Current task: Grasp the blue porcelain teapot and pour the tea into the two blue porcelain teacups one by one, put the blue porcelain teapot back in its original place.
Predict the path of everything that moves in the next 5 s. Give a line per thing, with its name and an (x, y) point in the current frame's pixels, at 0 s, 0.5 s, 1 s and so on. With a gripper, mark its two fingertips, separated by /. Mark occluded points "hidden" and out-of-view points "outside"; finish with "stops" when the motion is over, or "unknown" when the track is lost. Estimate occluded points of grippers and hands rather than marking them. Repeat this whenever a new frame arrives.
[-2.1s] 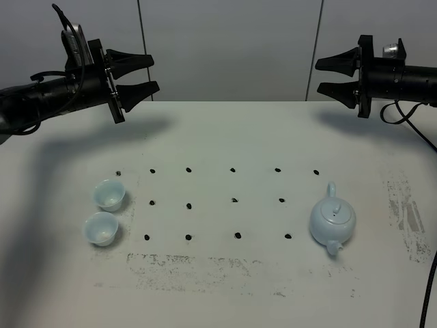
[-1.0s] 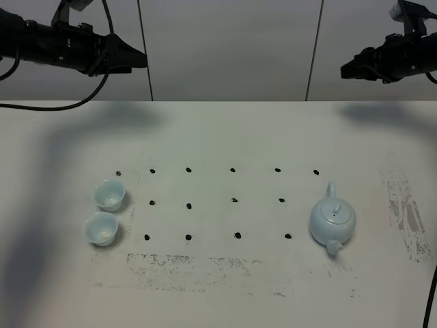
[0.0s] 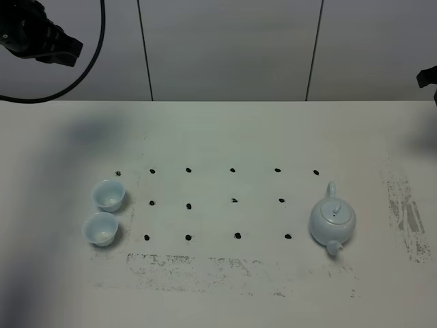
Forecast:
left gripper: (81, 46)/(74, 63) (34, 69)/(32, 83) outside outside outside outside outside outside outside outside outside
right gripper: (436, 102)/(436, 98) outside outside outside outside outside outside outside (363, 123)/(390, 120) (333, 155)/(359, 150) (328, 169)/(355, 161)

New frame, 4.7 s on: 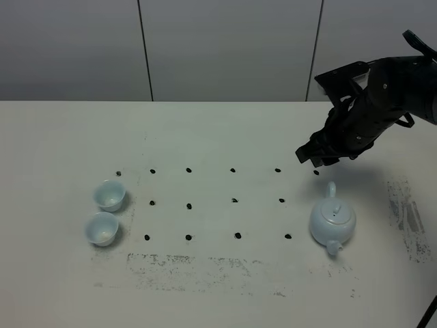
blue porcelain teapot: (333, 220) (333, 220) (334, 220) (335, 221) (339, 220) (339, 220) (339, 220) (342, 221) (345, 223) (347, 225) (348, 228)
right gripper: (326, 163)/(352, 158) (330, 172)/(356, 163) (333, 181)/(360, 168) (336, 190)/(363, 173) (355, 192)/(383, 174) (368, 181)/(398, 166) (367, 186)/(398, 175) (365, 200)/(399, 189) (374, 210)/(410, 199) (384, 217)/(421, 207) (384, 232)/(421, 225)

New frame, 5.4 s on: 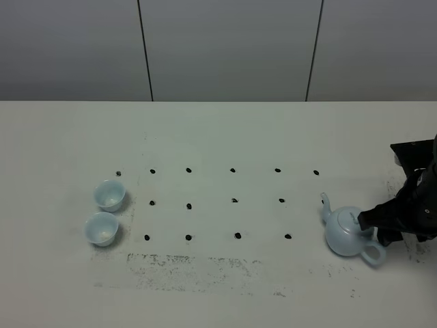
blue porcelain teapot: (350, 231) (349, 236) (349, 237) (349, 237) (350, 238) (350, 241) (350, 241) (351, 241) (350, 239) (347, 230) (342, 217)
right gripper: (384, 245)/(421, 240) (371, 260)/(405, 255) (353, 255)/(389, 254) (339, 249)/(378, 251) (356, 265)/(397, 262) (361, 264)/(399, 258) (351, 266)/(387, 259) (356, 271)/(384, 264) (355, 271)/(370, 266) (353, 261)/(362, 257) (350, 247)/(358, 243)

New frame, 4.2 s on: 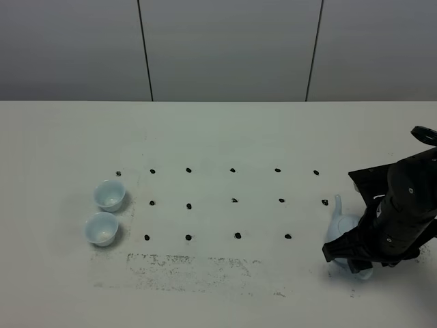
blue porcelain teapot: (350, 238) (345, 226) (341, 213) (318, 183) (268, 141) (208, 135) (173, 143) (156, 152) (148, 159) stops
right gripper: (355, 271)/(365, 267) (352, 257)/(361, 253) (349, 242)/(357, 238) (330, 206)/(337, 202) (287, 156)/(292, 151) (233, 146)/(237, 141) (200, 148)/(203, 143) (182, 153)/(183, 147) (174, 154)/(173, 149) (171, 152)/(170, 147) (170, 147)/(168, 141)

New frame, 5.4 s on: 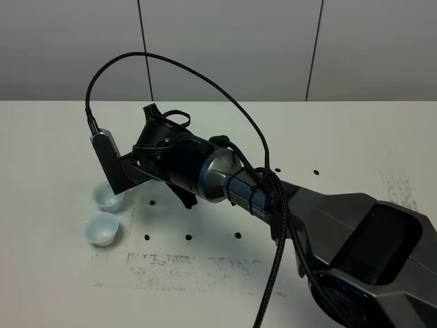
blue porcelain teapot: (145, 163) (145, 163) (143, 162) (141, 163) (141, 161) (137, 164) (136, 164) (136, 164) (136, 165) (139, 161) (141, 157)
right gripper: (167, 149)/(165, 144) (165, 145)/(162, 141) (162, 144)/(159, 140) (159, 143)/(156, 139) (158, 141)/(154, 138) (152, 142)/(148, 139) (150, 142)/(146, 138) (150, 141)/(146, 138) (151, 143)/(147, 140) (158, 149)/(156, 145) (166, 155)/(166, 150)

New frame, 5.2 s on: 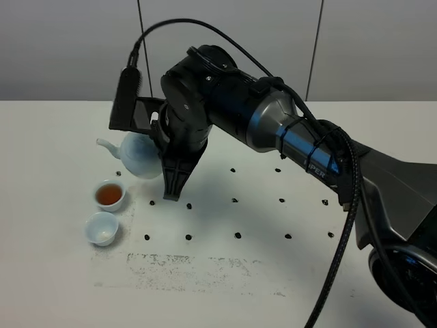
blue porcelain teapot: (142, 154) (152, 174) (159, 193) (156, 177) (146, 196) (142, 196) (140, 195) (137, 198) (134, 199) (131, 200) (129, 200)
right gripper: (169, 158)/(171, 152) (176, 187)/(180, 182) (182, 208)/(186, 203) (182, 184)/(184, 179) (173, 191)/(173, 185) (169, 185)/(167, 179) (162, 179)/(159, 174) (155, 180)/(151, 176) (149, 178)/(145, 175) (144, 177)/(140, 174) (142, 176)/(137, 174)

